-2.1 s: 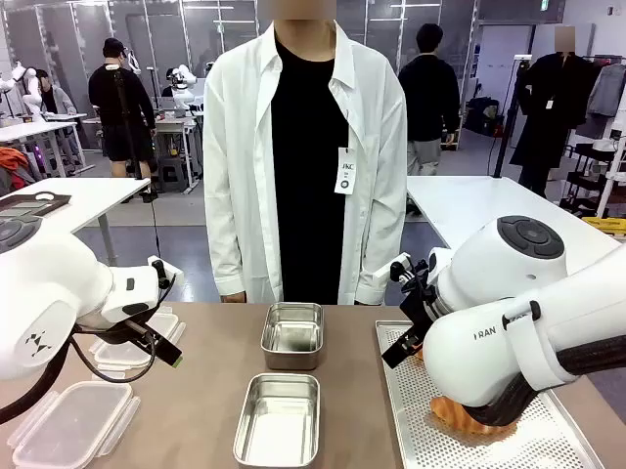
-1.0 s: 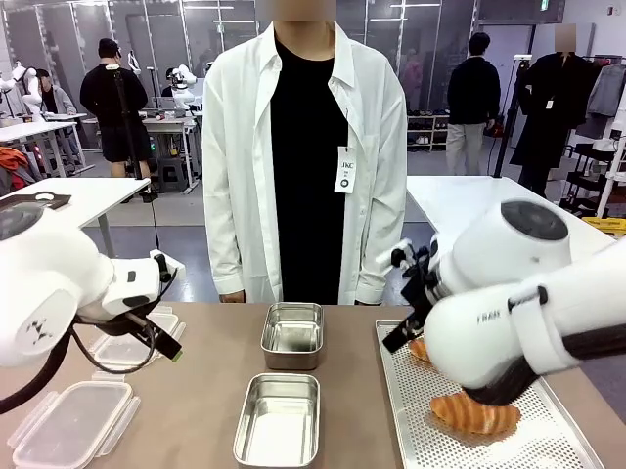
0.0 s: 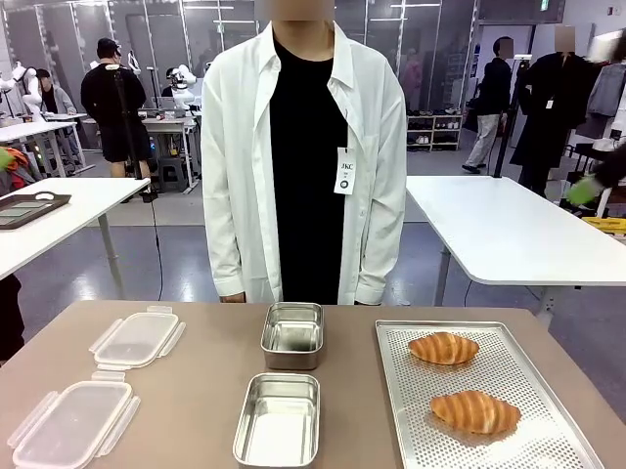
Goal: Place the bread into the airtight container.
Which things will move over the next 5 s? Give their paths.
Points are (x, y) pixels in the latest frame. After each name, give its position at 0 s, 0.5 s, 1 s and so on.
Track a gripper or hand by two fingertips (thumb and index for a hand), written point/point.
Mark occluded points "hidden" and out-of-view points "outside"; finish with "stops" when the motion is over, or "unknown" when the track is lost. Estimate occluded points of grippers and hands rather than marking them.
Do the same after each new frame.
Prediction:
robot's left gripper: (1, 168)/outside outside stops
robot's right gripper: (620, 176)/(589, 195) outside outside outside (600, 229)/(619, 280) (548, 290)/(566, 340) (524, 317)/(541, 364) (508, 332)/(525, 376) (494, 349)/(506, 390) (488, 374)/(498, 413) (484, 385)/(491, 424)

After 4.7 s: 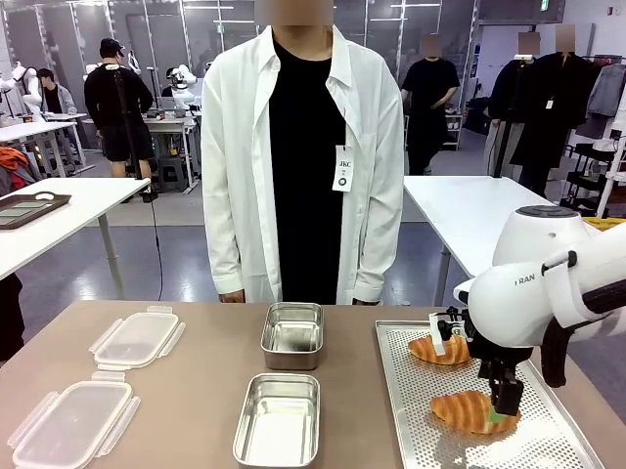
golden croissant: (474, 412) (474, 412) (474, 413) (475, 410) (475, 383) (438, 353) (373, 353) (342, 361) (311, 369) (294, 384) (295, 401)
robot's right gripper: (486, 379)/(495, 418) (483, 388)/(489, 427) (481, 402)/(485, 431) (480, 407)/(483, 427) (483, 383)/(486, 401) (455, 340)/(457, 360) (358, 355)/(353, 378) (309, 365)/(301, 388) (309, 366)/(301, 389) (304, 376)/(286, 393) (305, 397)/(279, 402)

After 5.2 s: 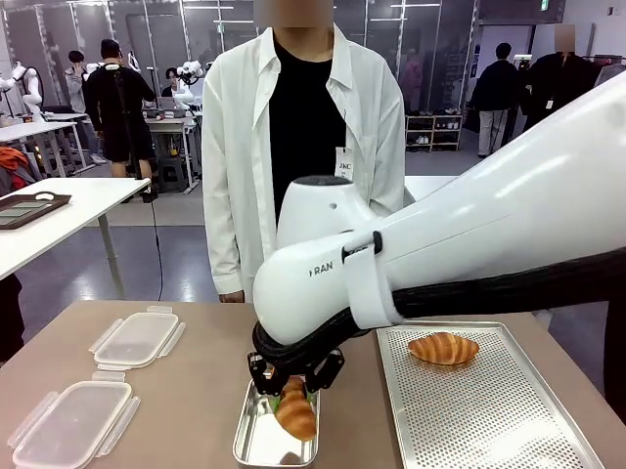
golden croissant: (293, 406) (282, 420) (279, 424) (277, 428) stops
clear plastic lid: (74, 425) (74, 425) (74, 425) (74, 425) (74, 425) (74, 425) (74, 425) (74, 425) (74, 425) (74, 425) (141, 406)
hand on the left: (245, 311)/(238, 322) (245, 311)/(238, 322) (245, 311)/(238, 322) (245, 311)/(238, 322) (246, 311)/(239, 322) (247, 311)/(240, 322) (248, 311)/(241, 322) (249, 310)/(242, 322) (255, 289)/(257, 298) (162, 388)/(129, 401) (152, 361)/(124, 382)
hand on the right: outside outside outside outside outside outside outside (355, 316)/(360, 328) (344, 291)/(342, 303) (340, 330)/(337, 348) (328, 348)/(327, 377)
robot's right gripper: (302, 409)/(276, 411) (303, 418)/(253, 417) (300, 416)/(251, 415) (303, 413)/(251, 412) (304, 413)/(251, 412) (303, 414)/(251, 412) (306, 401)/(253, 401) (404, 305)/(350, 308) (607, 226)/(560, 231) outside outside

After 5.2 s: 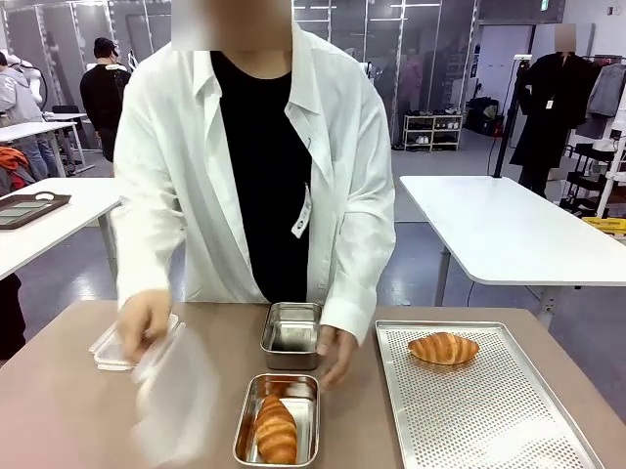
clear plastic lid: (175, 397) (279, 393) (278, 418) stops
hand on the left: (156, 337)/(134, 362) (239, 377)/(227, 395) (248, 405)/(235, 422) (257, 424)/(243, 460) (259, 380)/(258, 409) (225, 287)/(232, 296) (245, 306)/(240, 319) (251, 303)/(246, 316) (263, 295)/(257, 302) (275, 292)/(266, 295) (253, 292)/(246, 297)
hand on the right: (322, 354)/(323, 387) (315, 383)/(333, 400) (309, 402)/(328, 432) (274, 371)/(274, 402) (329, 341)/(331, 363) (437, 249)/(440, 270) (376, 282)/(381, 293) (343, 293)/(347, 305) (379, 287)/(381, 300) (384, 291)/(384, 300) (357, 293)/(356, 300)
robot's right gripper: outside outside outside outside outside outside outside outside (541, 224)/(538, 255) (505, 251)/(517, 282) (504, 250)/(516, 281)

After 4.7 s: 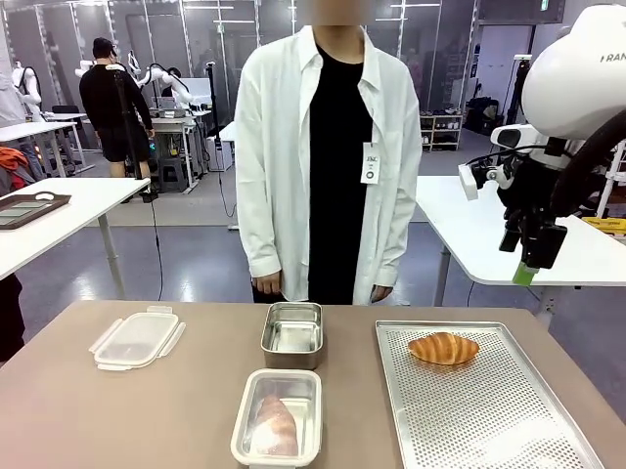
golden croissant: (444, 349) (444, 349) (444, 349) (444, 349) (444, 349) (444, 349) (444, 349) (444, 348) (442, 340) (439, 305) (409, 284)
hand on the left: (278, 291)/(269, 294) (236, 292)/(230, 299) (234, 299)/(227, 308) (240, 302)/(234, 313) (244, 303)/(237, 314) (244, 304)/(237, 315) (244, 302)/(237, 313) (242, 301)/(236, 312) (242, 301)/(235, 312) (244, 301)/(238, 312) (246, 301)/(241, 312)
hand on the right: (373, 296)/(373, 303) (346, 291)/(345, 298) (335, 303)/(337, 313) (335, 311)/(338, 323) (343, 315)/(347, 326) stops
robot's right gripper: (507, 252)/(519, 282) (496, 258)/(509, 289) (455, 295)/(468, 324) (448, 305)/(459, 333) (444, 320)/(451, 347) (442, 327)/(448, 353) (443, 336)/(449, 361) (445, 346)/(449, 364) (446, 345)/(448, 358) (449, 306)/(450, 316) (416, 287)/(414, 298)

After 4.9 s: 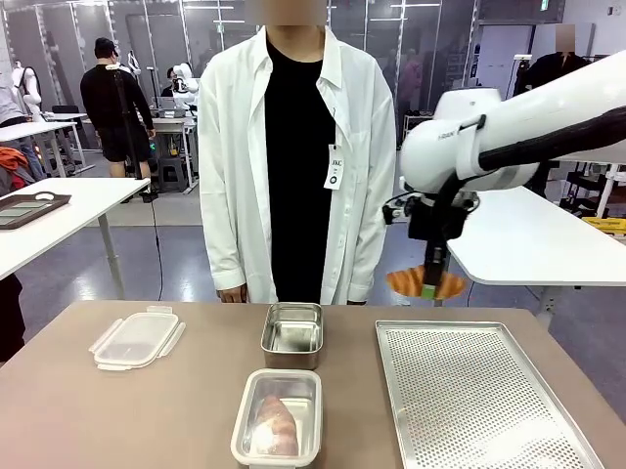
golden croissant: (425, 282) (342, 290) (304, 298) (297, 299) (291, 302) (292, 305) (294, 312) (292, 329) (295, 336) stops
robot's right gripper: (429, 287)/(428, 297) (344, 295)/(339, 305) (303, 303)/(295, 313) (302, 302)/(295, 313) (296, 305)/(287, 314) (295, 302)/(277, 303) (300, 315)/(283, 314) (310, 329)/(273, 325) (311, 323)/(272, 319) stops

